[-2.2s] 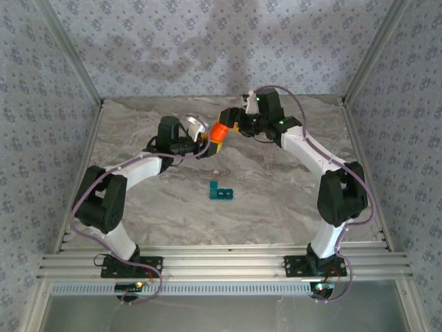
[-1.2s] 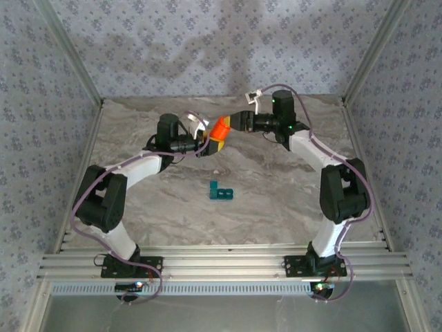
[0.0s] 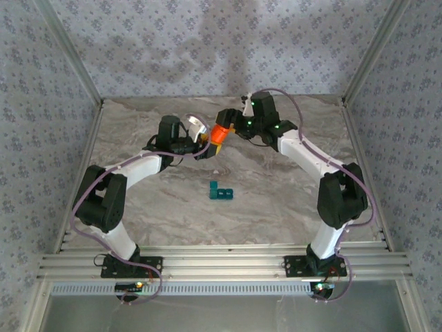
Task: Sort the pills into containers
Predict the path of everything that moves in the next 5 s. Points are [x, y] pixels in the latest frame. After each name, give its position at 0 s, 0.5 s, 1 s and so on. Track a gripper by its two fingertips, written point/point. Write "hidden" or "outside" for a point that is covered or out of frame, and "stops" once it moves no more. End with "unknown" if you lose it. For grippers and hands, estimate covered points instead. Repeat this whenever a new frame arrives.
robot's right gripper: [217, 120]/[229, 127] [219, 122]/[225, 124] [227, 112]/[235, 115] [227, 112]/[238, 122] [219, 118]/[230, 127] [218, 121]/[225, 126] [221, 116]/[229, 117] [235, 111]/[246, 120] [224, 118]/[235, 127] [220, 120]/[229, 127] [221, 117]/[226, 120]

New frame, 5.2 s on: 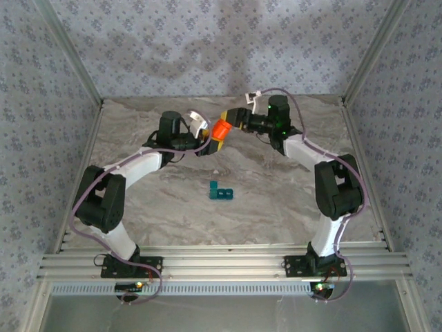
robot's right gripper: [222, 116]/[228, 119] [229, 112]/[239, 122] [222, 117]/[233, 127] [222, 122]/[229, 127] [221, 114]/[227, 117] [232, 112]/[242, 122] [221, 116]/[232, 126] [222, 122]/[228, 127] [222, 115]/[229, 118] [233, 111]/[243, 122] [222, 116]/[233, 127]

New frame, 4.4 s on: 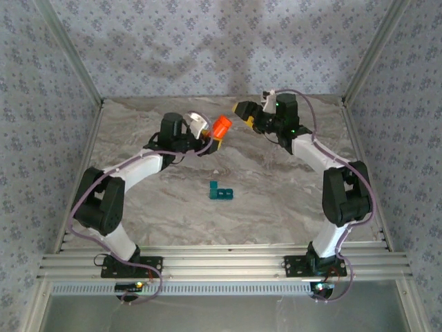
robot's right gripper: [233, 109]/[242, 118] [224, 115]/[234, 126] [223, 122]/[230, 129] [223, 119]/[228, 122] [225, 121]/[229, 120] [234, 110]/[243, 118] [226, 117]/[236, 128] [224, 123]/[229, 128] [224, 118]/[229, 121] [228, 120]/[234, 120] [240, 110]/[249, 119]

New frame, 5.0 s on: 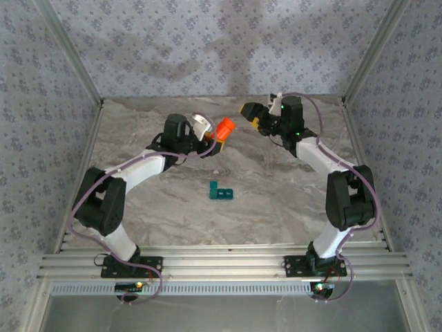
orange pill bottle: [220, 133] [222, 136] [222, 136] [218, 135] [216, 135] [214, 136] [212, 141] [210, 146] [209, 152] [204, 163] [202, 179]
orange bottle cap: [229, 122] [230, 125] [231, 126] [227, 124] hidden hidden hidden [263, 169] [262, 169] hidden hidden
robot's left gripper: [215, 135]/[223, 142] [216, 138]/[223, 145] [216, 138]/[223, 145] [216, 135]/[222, 141] [216, 137]/[221, 143] [211, 137]/[217, 143] [208, 146]/[215, 152] [205, 148]/[214, 155] [204, 153]/[213, 160] [200, 164]/[208, 170] [196, 182]/[205, 189]
robot's right gripper: [240, 110]/[249, 120] [226, 114]/[236, 125] [225, 122]/[230, 127] [225, 119]/[229, 120] [231, 115]/[236, 115] [254, 131]/[261, 134] [257, 160]/[266, 161] [255, 162]/[269, 163] [253, 163]/[268, 165] [237, 171]/[253, 169] [228, 186]/[242, 180]

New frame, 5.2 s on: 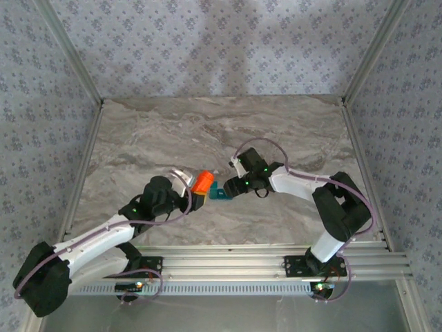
orange pill bottle: [201, 186] [199, 193] [200, 196] [201, 198] [203, 197] stops
robot's left gripper: [196, 187]/[205, 194] [194, 195]/[203, 201] [193, 199]/[202, 205] [193, 204]/[202, 209] [195, 202]/[204, 207] stops

